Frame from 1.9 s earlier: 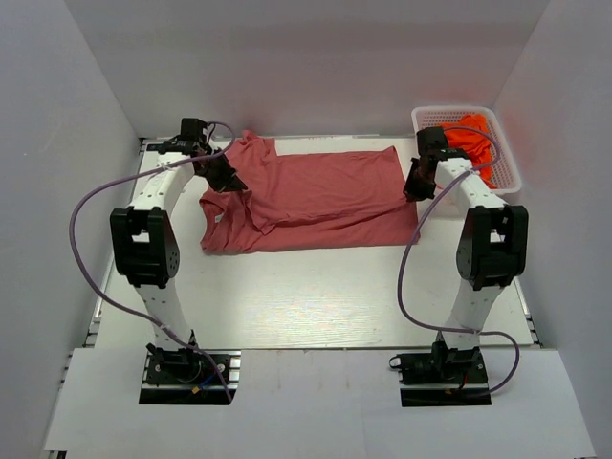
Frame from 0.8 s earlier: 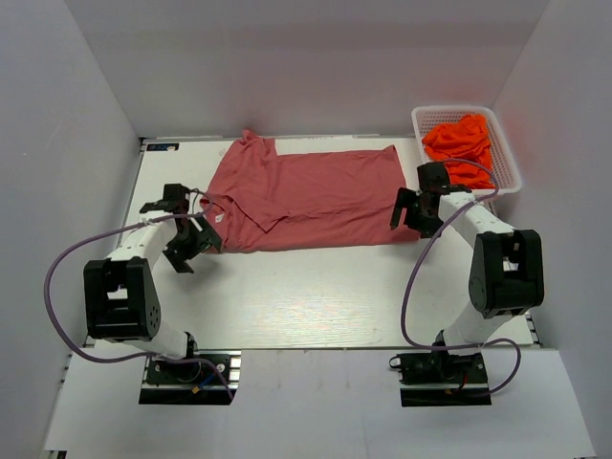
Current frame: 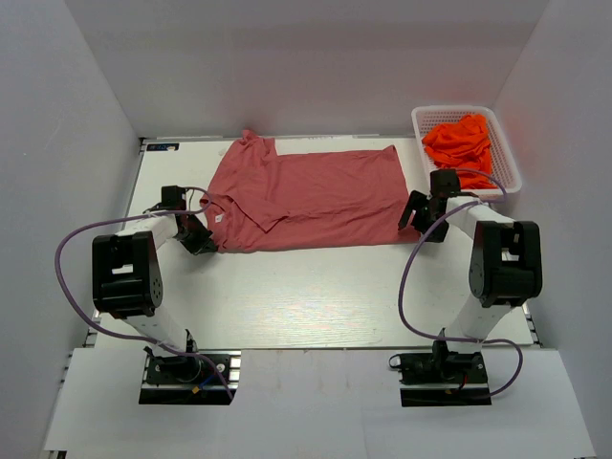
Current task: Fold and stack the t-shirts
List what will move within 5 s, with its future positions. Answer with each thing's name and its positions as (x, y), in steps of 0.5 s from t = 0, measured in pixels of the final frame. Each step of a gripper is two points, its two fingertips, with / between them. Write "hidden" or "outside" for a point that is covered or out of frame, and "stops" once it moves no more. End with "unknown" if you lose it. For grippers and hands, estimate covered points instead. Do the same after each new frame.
dusty red t-shirt: (309, 201) (309, 204) (309, 232) stops
robot's left gripper: (215, 249)/(215, 249) (208, 257)/(208, 257) (202, 296)/(203, 295) (177, 245)/(200, 219) (243, 236)/(270, 224) (260, 263)/(282, 261) (263, 269)/(277, 269) (270, 266)/(270, 266) (269, 255)/(270, 255) (267, 250)/(273, 250) (282, 223)/(282, 223)
robot's right gripper: (400, 228)/(424, 239) (416, 234)/(416, 234) (423, 254)/(425, 255) (410, 224)/(436, 236) (381, 235)/(405, 242) (377, 251)/(400, 261) stops

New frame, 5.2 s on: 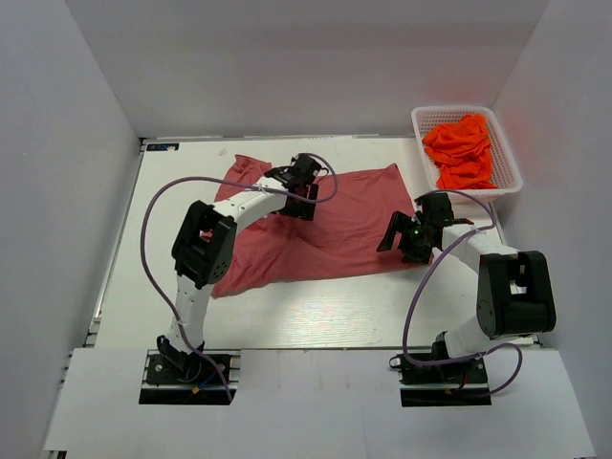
dusty red t-shirt: (313, 229) (313, 229) (313, 232) (312, 243) (311, 261) stops
robot's left gripper: (276, 212)/(302, 217) (260, 220)/(291, 221) (224, 273)/(253, 264) (220, 298)/(246, 280) (213, 253)/(241, 234) (220, 181)/(246, 168) (232, 184)/(250, 176) (242, 183)/(242, 183) (238, 190)/(238, 190) (224, 213)/(236, 204) (227, 184)/(252, 174)
robot's right gripper: (379, 249)/(403, 259) (386, 248)/(412, 256) (386, 243)/(412, 251) (391, 258)/(416, 269) (399, 236)/(427, 244) (387, 182)/(416, 186) (377, 172)/(404, 174) (376, 192)/(400, 193) (394, 195)/(394, 195) (401, 191)/(401, 191) (397, 191)/(397, 191)

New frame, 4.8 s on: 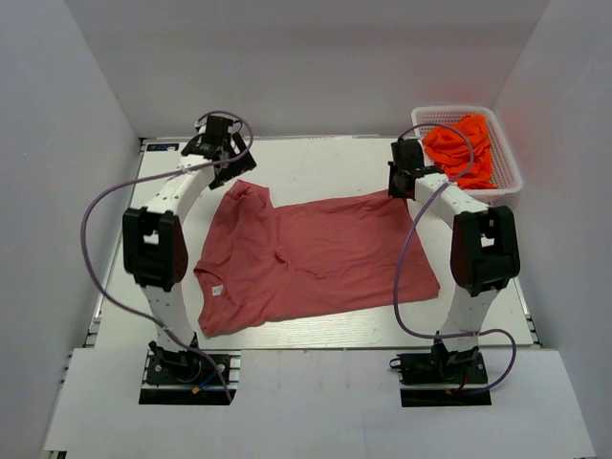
dusty red t-shirt: (311, 261) (311, 261) (311, 260) (311, 262) (315, 271) (316, 276) (316, 277) (316, 277) (313, 283) (311, 291) (311, 290)
robot's left gripper: (223, 183)/(249, 169) (237, 194)/(241, 193) (235, 187)/(235, 187) (219, 213)/(219, 213) (214, 266)/(214, 266) (211, 293)/(213, 289) (203, 287)/(227, 261) (233, 265)/(259, 249) (247, 308)/(275, 295) (243, 283)/(273, 269) (237, 316)/(265, 300)
robot's right gripper: (399, 192)/(399, 192) (395, 191)/(395, 191) (397, 193)/(397, 193) (405, 192)/(405, 192) (416, 207)/(416, 207) (417, 229)/(420, 229) (410, 231)/(440, 242) (371, 232)/(398, 236) (370, 240)/(396, 245) (372, 241)/(399, 246) (366, 232)/(392, 236)

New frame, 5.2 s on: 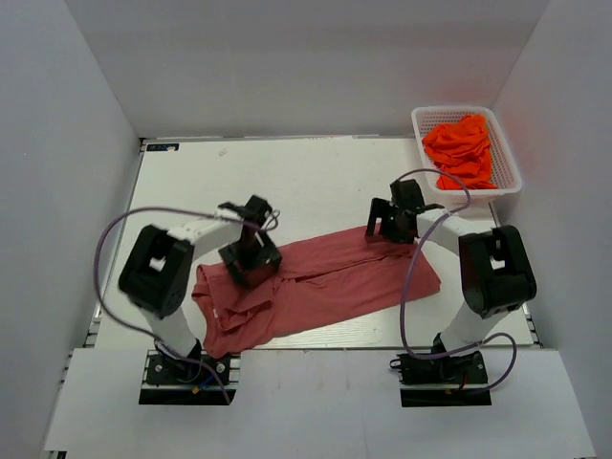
dusty red t-shirt: (311, 290) (304, 242) (303, 227) (303, 227) (303, 227) (303, 227) (303, 229) (304, 231) (304, 223) (304, 206) (303, 201)
robot's left gripper: (247, 285)/(274, 270) (288, 173)/(308, 159) (307, 156)/(324, 145) (298, 128)/(320, 120) (268, 292)/(293, 283) (275, 321)/(297, 316) (285, 314)/(285, 314) (276, 326)/(276, 326) (288, 288)/(288, 288) (281, 228)/(281, 228) (272, 209)/(272, 209)
robot's right gripper: (367, 234)/(393, 239) (342, 309)/(367, 307) (325, 303)/(347, 296) (337, 279)/(365, 278) (349, 285)/(377, 287) (347, 292)/(371, 293) (361, 296)/(362, 296) (356, 318)/(356, 318) (347, 266)/(347, 266) (342, 219)/(342, 219) (341, 192)/(341, 192)

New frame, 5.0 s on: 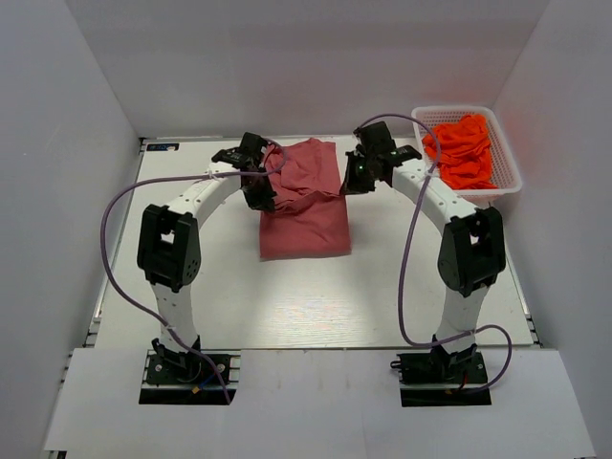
robot's left gripper: (272, 209)/(272, 209) (272, 198)/(277, 196) (252, 176)/(275, 162) (250, 234)/(273, 222) (263, 190)/(278, 184) (274, 196)/(274, 196) (274, 194)/(274, 194) (269, 183)/(269, 183) (260, 186)/(260, 186) (249, 192)/(273, 182) (247, 237)/(271, 225)
robot's right gripper: (341, 192)/(341, 192) (341, 188)/(341, 188) (328, 163)/(350, 169) (340, 213)/(363, 218) (334, 190)/(353, 193) (339, 193)/(347, 194) (344, 193)/(344, 193) (346, 175)/(346, 175) (339, 178)/(339, 178) (329, 174)/(351, 177) (342, 212)/(365, 216)

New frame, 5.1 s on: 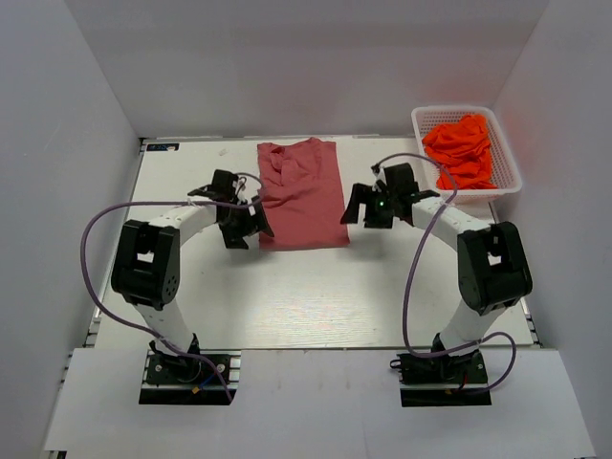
dusty red t-shirt: (302, 196) (303, 197) (305, 218) (304, 222) (305, 219) (302, 204) (299, 199) (299, 201) (298, 223) (297, 234) (295, 232)
robot's left gripper: (249, 246)/(272, 234) (270, 245)/(271, 245) (269, 262)/(269, 262) (268, 223)/(268, 223) (264, 195)/(264, 195) (266, 178)/(266, 178) (252, 175)/(273, 160) (275, 180)/(296, 167) (271, 238)/(293, 224) (244, 231)/(271, 220) (255, 234)/(260, 232)
robot's right gripper: (341, 221)/(364, 225) (340, 238)/(344, 239) (354, 257)/(354, 257) (352, 217)/(352, 217) (346, 188)/(346, 188) (343, 175)/(343, 175) (333, 161)/(354, 170) (317, 186)/(336, 191) (316, 231)/(334, 235) (324, 216)/(345, 215) (338, 209)/(362, 209)

